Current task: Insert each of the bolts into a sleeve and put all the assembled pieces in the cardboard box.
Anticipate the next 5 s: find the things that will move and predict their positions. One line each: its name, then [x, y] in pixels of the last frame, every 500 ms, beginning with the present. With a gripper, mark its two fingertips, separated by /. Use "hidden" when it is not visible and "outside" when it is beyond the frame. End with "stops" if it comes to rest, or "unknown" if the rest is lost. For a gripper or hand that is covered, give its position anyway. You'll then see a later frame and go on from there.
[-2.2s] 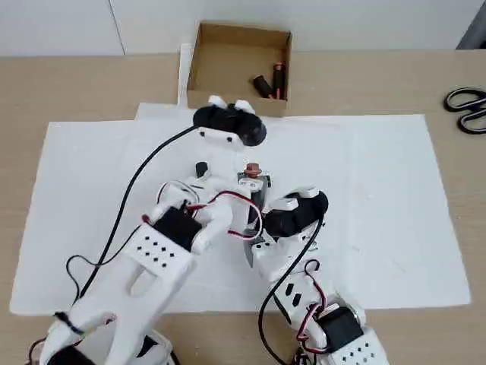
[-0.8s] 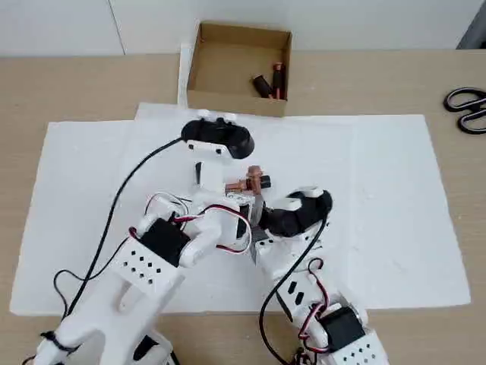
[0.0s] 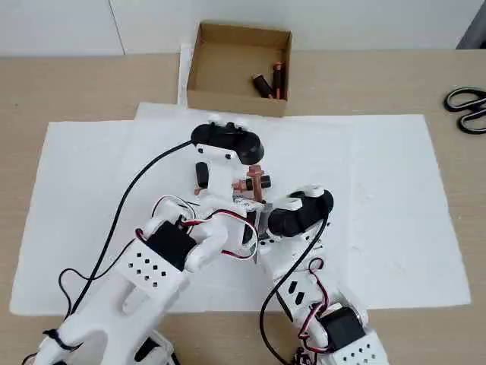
copper-coloured bolt: [258, 191] [258, 191] [256, 192] [255, 193] [257, 200] [260, 209] [262, 213] [262, 214] [281, 189] [306, 154] [291, 78]
black sleeve: hidden [261, 213] [261, 213] [260, 213] hidden [262, 213] [262, 213] [262, 213] [280, 187] [305, 152] [291, 76]
left gripper: [267, 206]/[239, 204] [266, 185]/[239, 183] [261, 185]/[241, 184] [259, 188]/[243, 187] [261, 196]/[244, 194] [266, 207]/[238, 203] [267, 211]/[237, 205] [236, 190]/[208, 190] [210, 182]/[183, 185] [190, 182]/[164, 187] [171, 176]/[145, 184]
right gripper: [254, 215]/[270, 211] [254, 215]/[270, 211] [253, 215]/[269, 211] [252, 216]/[269, 211] [252, 216]/[268, 211] [253, 215]/[270, 211] [254, 215]/[270, 211] [254, 215]/[270, 211] [272, 189]/[289, 186] [296, 154]/[314, 151] [283, 77]/[300, 75]

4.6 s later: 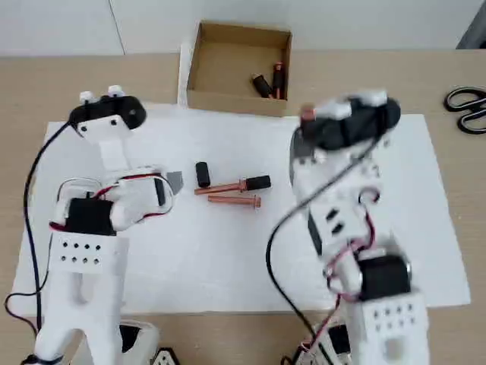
copper-coloured bolt: [309, 132] [285, 58] [270, 67] [265, 74] [255, 90] [253, 95] stops
black sleeve: [308, 130] [285, 56] [270, 66] [266, 70] [253, 88] [250, 94] stops
left gripper: [181, 179]/[155, 185] [167, 175]/[141, 183] [167, 175]/[141, 183] [168, 176]/[142, 184] [168, 176]/[142, 184] [168, 180]/[142, 186] [168, 185]/[142, 189] stops
right gripper: [298, 132]/[317, 129] [277, 58]/[293, 56] [262, 67]/[277, 65] [258, 68]/[279, 65] [257, 54]/[281, 52] [265, 76]/[290, 73] [274, 108]/[299, 104] [263, 137]/[288, 131] [228, 158]/[251, 150] [200, 173]/[223, 166] [191, 177]/[213, 171]

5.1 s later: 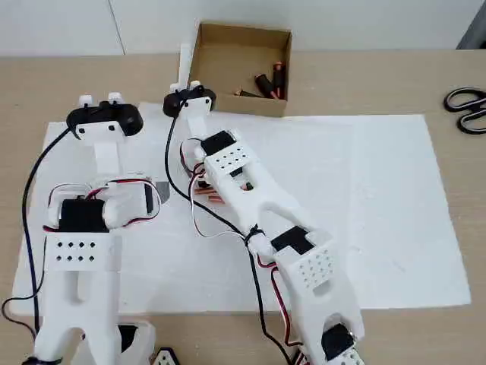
black sleeve: [203, 174] [203, 174] [204, 174] [204, 175] [205, 175] [209, 170] hidden [375, 149] [413, 156] [437, 167] [437, 168]
left gripper: [169, 189]/[142, 191] [169, 189]/[142, 191] [169, 189]/[142, 191] [169, 189]/[142, 191] [169, 189]/[142, 191] [172, 192]/[146, 192] [190, 212]/[168, 202] [214, 227]/[200, 208] [229, 216]/[218, 194] [244, 217]/[239, 194] [245, 216]/[242, 195]
right gripper: [190, 177]/[212, 171] [192, 176]/[212, 172] [194, 176]/[212, 172] [196, 176]/[212, 173] [198, 176]/[212, 173] [232, 155]/[246, 152] [306, 137]/[322, 136] [368, 147]/[383, 150] [406, 153]/[421, 157] [430, 163]/[445, 170] [429, 164]/[445, 170]

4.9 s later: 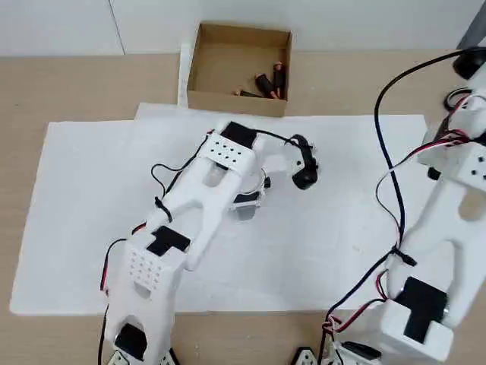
black sleeve: [437, 167] [436, 169] [435, 171] [434, 172] [434, 173] [434, 173] hidden hidden [310, 167] [309, 189] [300, 195]
copper-coloured bolt: hidden hidden hidden hidden hidden hidden hidden [188, 142] [190, 151] [207, 129] [221, 142]
left gripper: [245, 217]/[241, 195] [246, 209]/[243, 195] [247, 206]/[244, 196] [247, 207]/[245, 197] [251, 201]/[248, 191] [255, 194]/[252, 184] [226, 161]/[219, 153] [201, 134]/[191, 129] [198, 137]/[187, 136] [210, 115]/[198, 117] [226, 123]/[213, 125]
right gripper: [430, 163]/[445, 170] [428, 166]/[443, 172] [427, 167]/[442, 173] [426, 169]/[441, 175] [426, 169]/[441, 175] [426, 169]/[441, 175] [388, 152]/[404, 155] [348, 144]/[366, 144] [304, 169]/[322, 166] [298, 190]/[318, 188] [289, 196]/[309, 194]

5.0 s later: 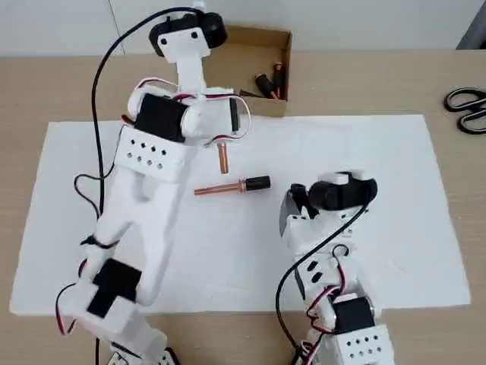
black sleeve: [300, 195] [291, 195] [283, 197] [274, 200] [274, 200] [274, 200] hidden hidden hidden hidden hidden
copper-coloured bolt: [221, 142] [209, 154] [257, 154] [266, 155] [273, 160] [269, 159] [268, 163] [270, 169] [271, 176] [272, 185] [272, 197]
left gripper: [226, 123]/[213, 125] [213, 134]/[200, 135] [264, 138]/[251, 138] [273, 138]/[260, 138] [281, 144]/[268, 144] [276, 143]/[263, 143] [274, 148]/[261, 148] [276, 157]/[263, 156] [277, 165]/[264, 165] [278, 177]/[265, 176] [278, 187]/[261, 185]
right gripper: [289, 196]/[309, 194] [280, 196]/[300, 192] [273, 198]/[292, 195] [264, 203]/[283, 198] stops

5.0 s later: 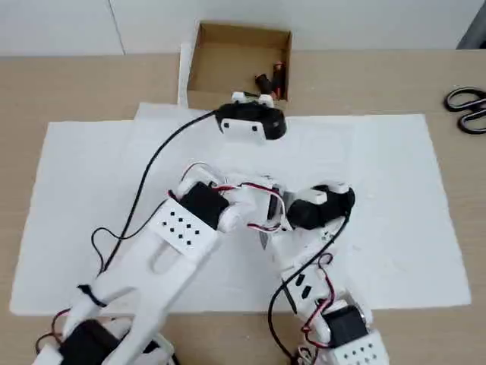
black sleeve: hidden [274, 202] [287, 201] [291, 126] [282, 48] [267, 55] [248, 82] [243, 89] stops
copper-coloured bolt: [272, 197] [274, 204] [287, 203] [291, 128] [283, 51] [267, 57] [251, 84] [248, 90] stops
left gripper: [278, 187]/[261, 185] [277, 172]/[246, 172] [221, 163]/[192, 167] [208, 172]/[181, 177] [206, 174]/[178, 179] [206, 175]/[178, 180] [206, 176]/[178, 181] [206, 176]/[178, 181] [205, 189]/[178, 191] stops
right gripper: [265, 202]/[284, 197] [264, 203]/[283, 198] [277, 202]/[296, 198] [280, 129]/[300, 124] [273, 52]/[290, 48] [259, 58]/[275, 55] [246, 72]/[267, 68] [243, 50]/[269, 48] [244, 85]/[270, 83] [255, 95]/[282, 91] [266, 158]/[293, 151]

